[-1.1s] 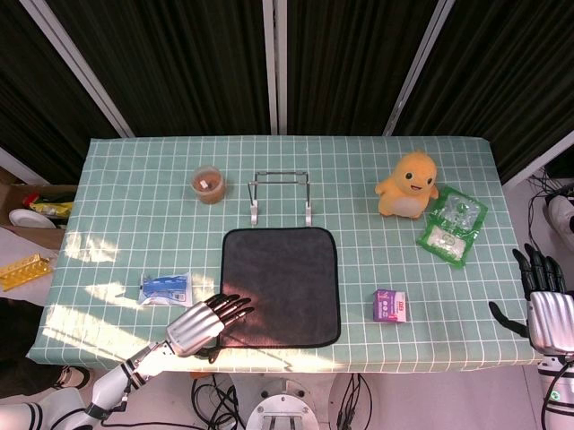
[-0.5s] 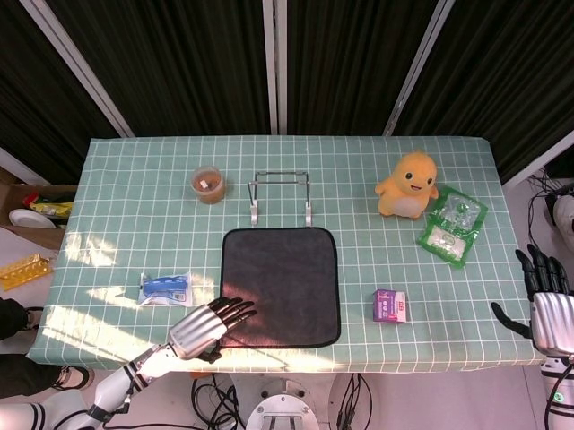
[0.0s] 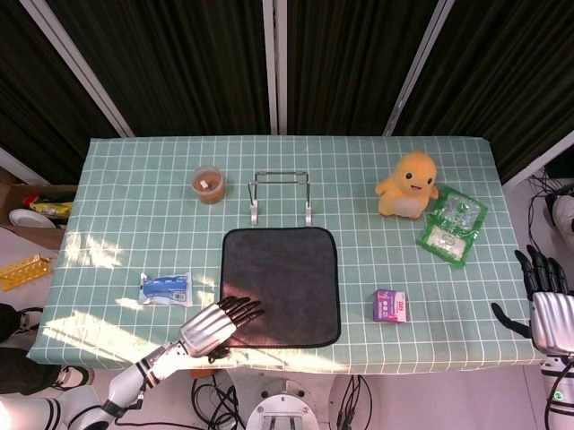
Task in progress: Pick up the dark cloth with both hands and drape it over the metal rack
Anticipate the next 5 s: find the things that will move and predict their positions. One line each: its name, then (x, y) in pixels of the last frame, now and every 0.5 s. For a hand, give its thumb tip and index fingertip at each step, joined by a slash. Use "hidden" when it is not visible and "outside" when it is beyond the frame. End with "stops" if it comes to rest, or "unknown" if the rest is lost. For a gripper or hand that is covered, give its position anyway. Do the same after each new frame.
dark grey and blue cloth: (280, 288) (280, 286) (281, 285) (283, 283) (286, 277) (288, 274) (288, 272) (288, 272) (290, 271) (288, 264) (283, 247)
left robot hand: (225, 353)/(264, 312) (231, 337)/(255, 312) (231, 331)/(245, 318) (236, 322)/(246, 309) (245, 304)/(251, 290) (251, 289)/(255, 275) (253, 281)/(257, 267) (252, 281)/(257, 267) (251, 280)/(256, 265) (243, 271)/(249, 255) (229, 250)/(238, 230)
right robot hand: (492, 305)/(516, 251) (491, 305)/(514, 251) (490, 305)/(512, 251) (469, 309)/(483, 256) (416, 319)/(412, 266) (362, 336)/(344, 289) (338, 342)/(317, 298) (329, 335)/(315, 299) (332, 327)/(324, 307) (334, 302)/(332, 285) (335, 259)/(335, 240)

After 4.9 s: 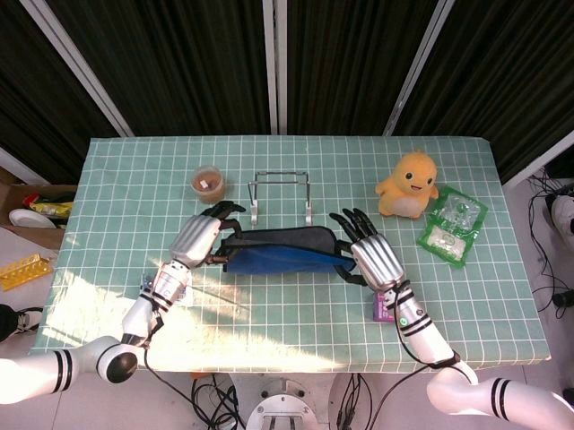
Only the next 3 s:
dark grey and blue cloth: (283, 252) (282, 230) (279, 202) (280, 188) (281, 191) (281, 199) (280, 203)
left robot hand: (229, 257)/(238, 237) (229, 219)/(237, 201) (225, 182)/(227, 168) (224, 161)/(219, 141) (224, 144)/(204, 109) (227, 142)/(198, 99) (178, 195)/(154, 140)
right robot hand: (336, 267)/(337, 248) (327, 225)/(327, 209) (320, 184)/(321, 169) (315, 157)/(316, 134) (311, 152)/(313, 111) (315, 148)/(319, 92) (384, 200)/(395, 137)

